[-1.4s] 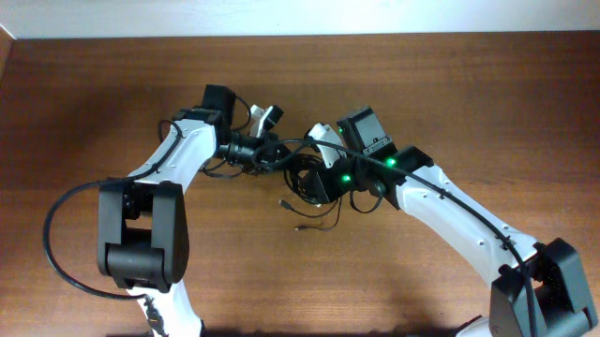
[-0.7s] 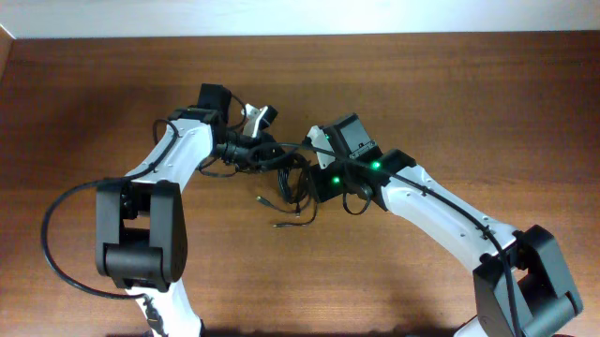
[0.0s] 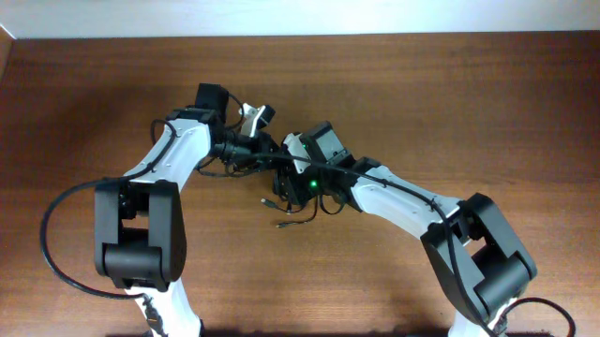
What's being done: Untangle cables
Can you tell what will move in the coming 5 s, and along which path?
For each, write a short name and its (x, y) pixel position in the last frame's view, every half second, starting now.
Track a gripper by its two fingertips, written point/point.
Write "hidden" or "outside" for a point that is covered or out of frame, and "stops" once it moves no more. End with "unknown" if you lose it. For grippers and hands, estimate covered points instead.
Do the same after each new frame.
tangled black cables: (294, 191) (296, 192) (297, 194) (299, 194) (303, 188) (307, 182) (307, 184) (307, 184) (307, 184) (309, 184) (316, 184)
robot's left gripper: (289, 163)/(291, 162) (290, 161)/(291, 161) (291, 163)/(291, 163) (277, 166)/(287, 163) (267, 165)/(286, 160) (295, 164)/(298, 165) (301, 166)/(301, 166) (302, 167)/(302, 167) (303, 167)/(303, 167) (303, 167)/(303, 167) (310, 170)/(310, 170)
robot's right gripper: (277, 187)/(290, 180) (288, 180)/(289, 180) (305, 174)/(305, 174) (310, 183)/(310, 183) (330, 171)/(330, 171) (325, 170)/(325, 170) (322, 169)/(322, 169) (308, 167)/(323, 167) (311, 195)/(324, 193) (313, 190)/(314, 190) (315, 167)/(316, 167)

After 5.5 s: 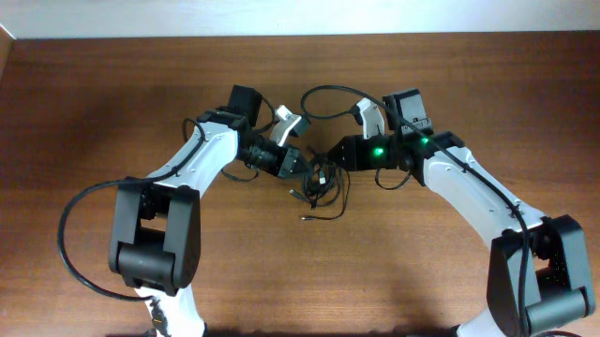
tangled black cables: (322, 184) (326, 190) (328, 195) (326, 190) (314, 184) (310, 181) (309, 180) (309, 181) (310, 182) (313, 186) (318, 188)
robot's left gripper: (313, 171)/(313, 171) (311, 174)/(311, 174) (325, 188)/(325, 188) (319, 185)/(319, 185) (296, 181)/(296, 181) (287, 180)/(287, 180) (286, 180)/(286, 180) (286, 180)/(286, 180) (286, 180)/(286, 180) (284, 176)/(297, 178) (298, 172)/(309, 173)
robot's right gripper: (330, 155)/(342, 154) (334, 156)/(340, 155) (328, 170)/(338, 169) (342, 157)/(342, 157) (349, 160)/(349, 160) (342, 187)/(362, 188) (325, 153)/(326, 154) (311, 149)/(317, 151) (309, 143)/(309, 143) (337, 177)/(337, 177) (333, 170)/(335, 171)

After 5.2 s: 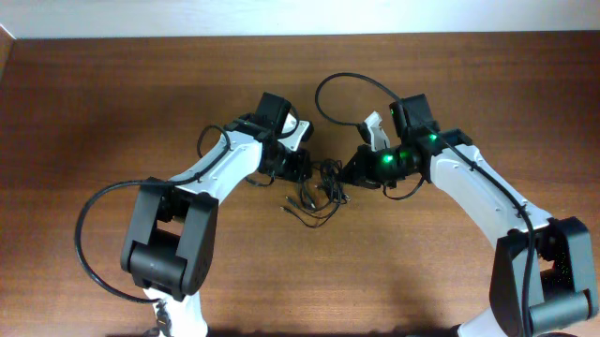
tangled black cables: (321, 188) (320, 192) (313, 183) (312, 186) (312, 192) (311, 198) (332, 200) (330, 200) (330, 197) (328, 190) (331, 192)
robot's left gripper: (301, 172)/(311, 174) (301, 172)/(310, 174) (302, 172)/(311, 173) (302, 166)/(314, 170) (308, 154)/(331, 169) (284, 161)/(284, 161) (284, 161)/(284, 161) (283, 161)/(285, 161) (282, 161)/(286, 161) (300, 160)/(309, 165) (307, 160)/(323, 164)
robot's right gripper: (338, 178)/(338, 178) (321, 165)/(333, 169) (326, 155)/(326, 155) (324, 165)/(324, 165) (317, 171)/(317, 171) (320, 183)/(320, 183) (355, 179)/(369, 184) (343, 181)/(362, 185) (337, 166)/(337, 166) (332, 159)/(332, 160) (329, 162)/(329, 162)

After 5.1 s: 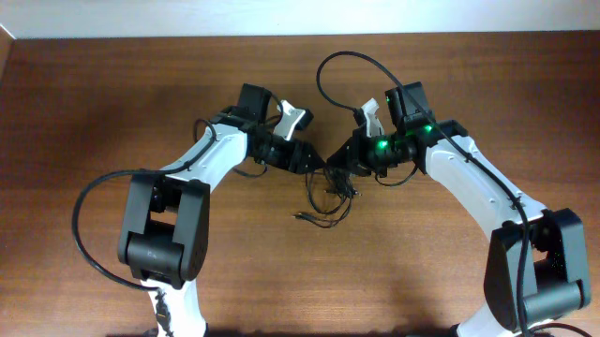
tangled black cables: (332, 192) (323, 196) (314, 201) (316, 197) (322, 196) (323, 190) (324, 181) (324, 181) (325, 177) (331, 171) (336, 172)
robot's left gripper: (306, 160)/(323, 164) (282, 161)/(282, 161) (280, 158)/(280, 158) (279, 158)/(280, 158) (278, 158)/(281, 158) (279, 158)/(281, 158) (306, 170)/(306, 170) (319, 164)/(323, 164) (321, 169)/(321, 169) (294, 167)/(294, 167) (287, 167)/(287, 167)
robot's right gripper: (329, 163)/(329, 163) (316, 173)/(316, 173) (311, 174)/(321, 175) (311, 171)/(329, 177) (333, 185)/(358, 190) (327, 184)/(345, 184) (334, 175)/(351, 179) (335, 171)/(352, 175) (335, 176)/(352, 180) (344, 192)/(351, 192) (361, 179)/(390, 184)

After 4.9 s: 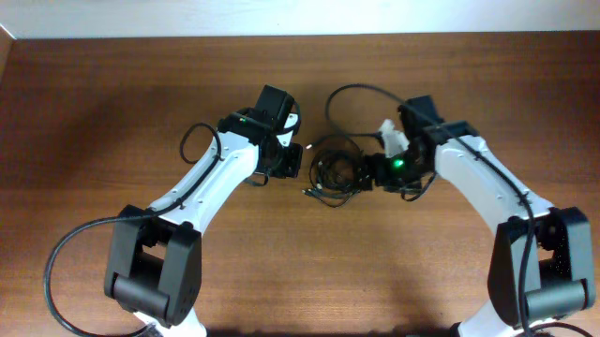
tangled black cables: (336, 172) (337, 174) (337, 172) (345, 168) (353, 164) (353, 171) (349, 185) (344, 199) (340, 203) (347, 214) (358, 225)
robot's left gripper: (286, 167)/(287, 167) (329, 170)/(343, 176) (358, 183)/(359, 184) (362, 154)/(363, 154) (355, 156)/(355, 156) (352, 177)/(352, 177) (348, 183)/(348, 183) (337, 207)/(337, 207) (331, 203)/(337, 223) (354, 211)/(357, 217) (349, 214)/(363, 232)
robot's right gripper: (351, 187)/(381, 190) (421, 167)/(453, 181) (421, 170)/(457, 186) (416, 167)/(440, 183) (400, 159)/(402, 164) (396, 161)/(397, 164) (377, 171)/(377, 171) (387, 181)/(387, 181) (390, 191)/(390, 191) stops

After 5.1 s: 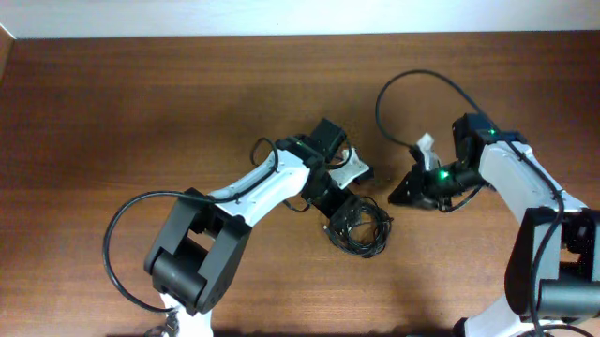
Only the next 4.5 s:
tangled black cables: (360, 227) (349, 222) (336, 211) (326, 199) (327, 202) (327, 205) (322, 201) (320, 200) stops
robot's left gripper: (344, 209)/(357, 220) (334, 202)/(352, 210) (308, 183)/(308, 183) (309, 171)/(323, 174) (318, 181)/(325, 182) (310, 176)/(310, 176) (300, 169)/(311, 170) (313, 179)/(323, 182) stops
robot's right gripper: (390, 201)/(394, 203) (388, 243)/(393, 246) (362, 237)/(376, 241) (343, 210)/(352, 210) (349, 213)/(349, 213) (343, 216)/(361, 221) (336, 219)/(337, 219) (334, 218)/(335, 218) (339, 227)/(342, 228) (327, 229)/(335, 231)

